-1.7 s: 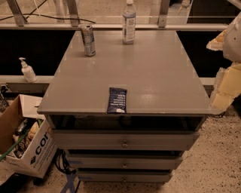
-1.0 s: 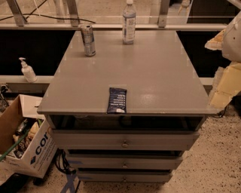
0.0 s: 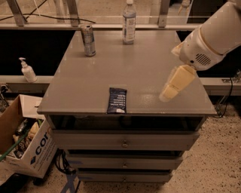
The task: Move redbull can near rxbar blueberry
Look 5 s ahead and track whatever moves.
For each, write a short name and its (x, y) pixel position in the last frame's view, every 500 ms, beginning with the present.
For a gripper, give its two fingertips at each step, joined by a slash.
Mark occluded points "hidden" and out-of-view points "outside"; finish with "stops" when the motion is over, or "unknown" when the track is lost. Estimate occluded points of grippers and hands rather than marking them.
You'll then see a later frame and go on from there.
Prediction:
silver and blue Red Bull can: (88, 40) (88, 40) (88, 40) (88, 40) (88, 40) (88, 40) (88, 40) (88, 40) (88, 40) (85, 40) (80, 41)
robot gripper: (163, 99)/(173, 51) (144, 87)/(159, 47) (128, 77)/(145, 44) (125, 76)/(144, 45) (114, 74)/(134, 44) (100, 69)/(121, 41) (87, 65)/(109, 37) (80, 58)/(102, 33) (73, 52)/(95, 28) (67, 48)/(89, 27) (68, 47)/(84, 33)

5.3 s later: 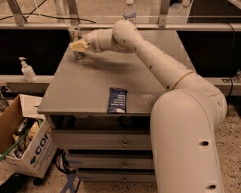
silver and blue Red Bull can: (77, 43) (80, 39) (85, 37) (93, 41) (106, 53) (119, 63) (133, 68) (136, 72) (136, 73) stops
robot gripper: (71, 46)/(81, 38) (75, 43)/(84, 35) (80, 41)/(89, 33) (87, 44)/(97, 35) (99, 57)/(109, 47) (112, 67)/(122, 57) (126, 72)/(136, 62) (130, 76)/(140, 65) (129, 78)/(139, 67) stops

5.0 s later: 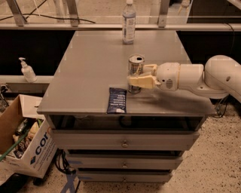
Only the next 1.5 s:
robot gripper: (129, 80)/(139, 68) (128, 82)/(139, 67) (127, 87)/(142, 64) (137, 94)/(148, 63)

